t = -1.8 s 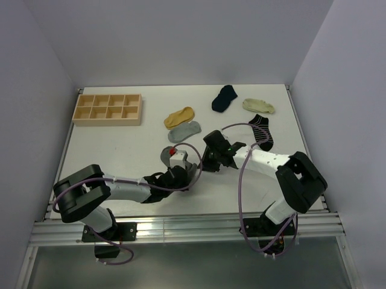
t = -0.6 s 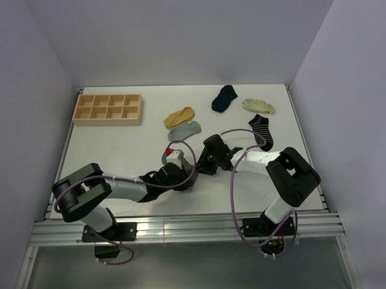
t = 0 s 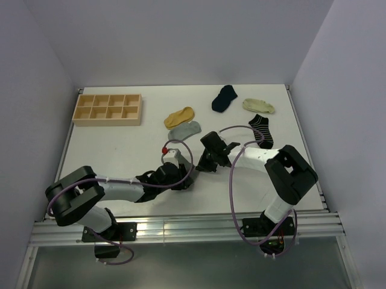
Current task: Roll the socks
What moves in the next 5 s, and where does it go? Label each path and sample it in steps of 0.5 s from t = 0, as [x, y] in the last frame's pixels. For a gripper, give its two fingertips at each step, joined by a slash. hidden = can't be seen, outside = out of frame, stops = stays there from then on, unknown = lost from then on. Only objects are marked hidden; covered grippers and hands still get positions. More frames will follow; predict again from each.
robot's left gripper: [186, 180]/[192, 180] [189, 171]/[201, 174] [191, 176]/[200, 180] [195, 179]/[202, 182] [198, 181]/[198, 181] [190, 180]/[190, 180] [188, 180]/[188, 180] [189, 179]/[189, 179] [185, 178]/[190, 176] [190, 170]/[200, 171] [190, 175]/[198, 178]
robot's right gripper: [198, 169]/[198, 169] [200, 169]/[200, 169] [201, 170]/[201, 170] [200, 170]/[200, 170] [199, 170]/[200, 170] [197, 164]/[203, 167] [192, 165]/[199, 169] [189, 168]/[195, 171] [192, 168]/[192, 168] [195, 169]/[195, 169] [195, 170]/[195, 170]

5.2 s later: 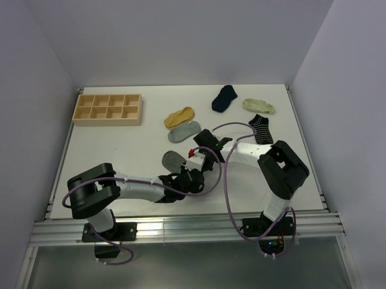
robot's left gripper: [192, 176]/[199, 179] [193, 177]/[195, 178] [193, 181]/[193, 181] [191, 178]/[191, 178] [188, 178]/[188, 178] [187, 178]/[187, 178] [185, 178]/[187, 176] [184, 169]/[193, 168] [189, 176]/[199, 180] [192, 179]/[193, 180] [190, 180]/[191, 180]

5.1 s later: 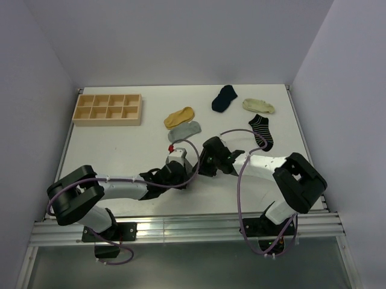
robot's left gripper: [188, 179]/[189, 179] [190, 177]/[191, 176] [190, 177]/[191, 176] [190, 177]/[191, 176] [182, 172]/[192, 172] [188, 173]/[200, 178] [189, 176]/[197, 180] [193, 178]/[194, 178] [189, 177]/[190, 177] [190, 175]/[191, 175] [193, 175]/[194, 175]

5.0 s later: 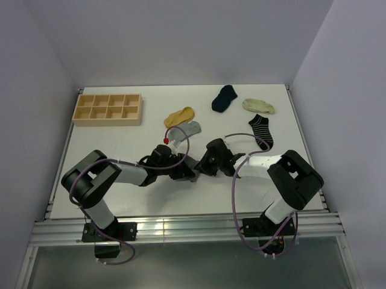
robot's left gripper: [193, 175]/[194, 175] [184, 174]/[193, 174] [189, 167]/[200, 171] [190, 171]/[198, 176] [192, 175]/[195, 177] [193, 177]/[193, 177] [191, 174]/[191, 174] [193, 175]/[193, 175] [194, 175]/[194, 175] [184, 172]/[193, 172] [192, 169]/[203, 174]

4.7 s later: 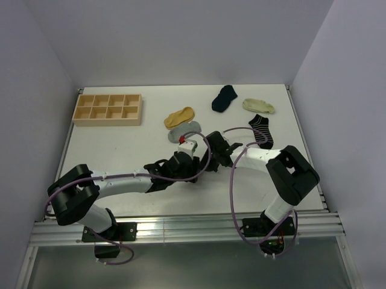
robot's left gripper: [188, 169]/[199, 172] [191, 171]/[201, 176] [192, 173]/[197, 176] [196, 175]/[196, 175] [192, 174]/[192, 174] [194, 173]/[194, 173] [193, 172]/[195, 172] [186, 171]/[198, 173] [190, 169]/[200, 174] [191, 172]/[196, 174] [194, 174]/[194, 174]

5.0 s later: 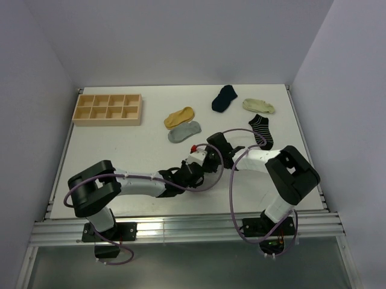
robot's left gripper: [194, 174]/[194, 174] [190, 170]/[190, 170] [191, 170]/[191, 170] [192, 170]/[192, 170] [185, 170]/[195, 171] [190, 168]/[200, 173] [190, 171]/[197, 175] [194, 174]/[194, 174] [189, 172]/[189, 172] stops

